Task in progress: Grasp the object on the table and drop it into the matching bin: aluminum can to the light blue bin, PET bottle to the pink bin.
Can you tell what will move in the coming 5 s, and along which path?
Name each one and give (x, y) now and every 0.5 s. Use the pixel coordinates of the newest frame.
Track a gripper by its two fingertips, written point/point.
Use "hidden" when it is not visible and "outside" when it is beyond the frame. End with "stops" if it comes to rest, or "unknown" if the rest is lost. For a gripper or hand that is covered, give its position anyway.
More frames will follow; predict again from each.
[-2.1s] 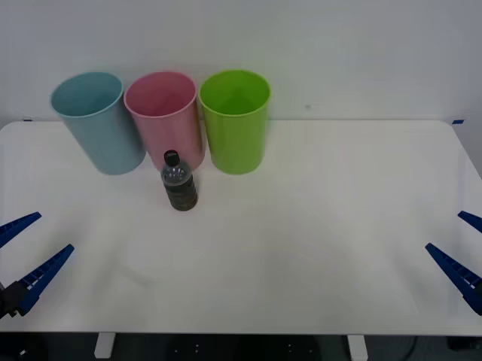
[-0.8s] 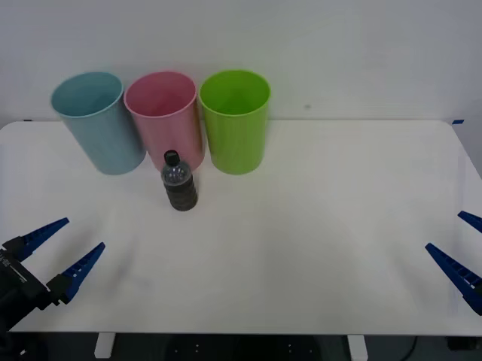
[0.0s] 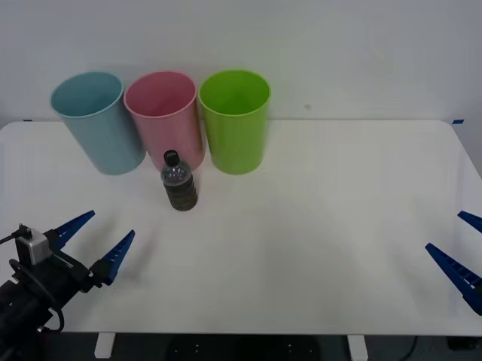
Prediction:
plastic bottle with black cap: (179, 183) (179, 183) (179, 183) (179, 183) (179, 183) (178, 182) (173, 182) (166, 181) (149, 183) (120, 173) (96, 143)
robot's left gripper: (131, 230)/(94, 213) (155, 215)/(120, 200) (173, 200)/(140, 186) (184, 195)/(151, 182) (196, 187)/(163, 174) (198, 183)/(164, 171) (185, 178)/(175, 175) (182, 177)/(176, 175) (161, 180)/(154, 178) (132, 171)/(125, 168) (109, 144)/(102, 141)

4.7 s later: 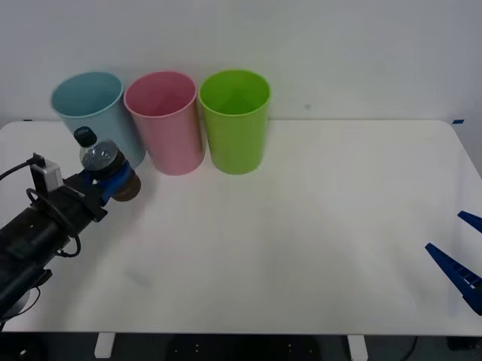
plastic bottle with black cap: (109, 167) (89, 132) (98, 94) (109, 55) (122, 47) (137, 42) (162, 92) (173, 126) (174, 132) stops
robot's left gripper: (122, 163)/(115, 160) (103, 130)/(96, 127) (102, 78)/(96, 77) (120, 50)/(113, 49) (139, 40)/(132, 39) (150, 37)/(143, 36) (163, 39)/(131, 34) (159, 48)/(125, 45) (125, 73)/(92, 68) (85, 114)/(51, 101) (60, 160)/(22, 140)

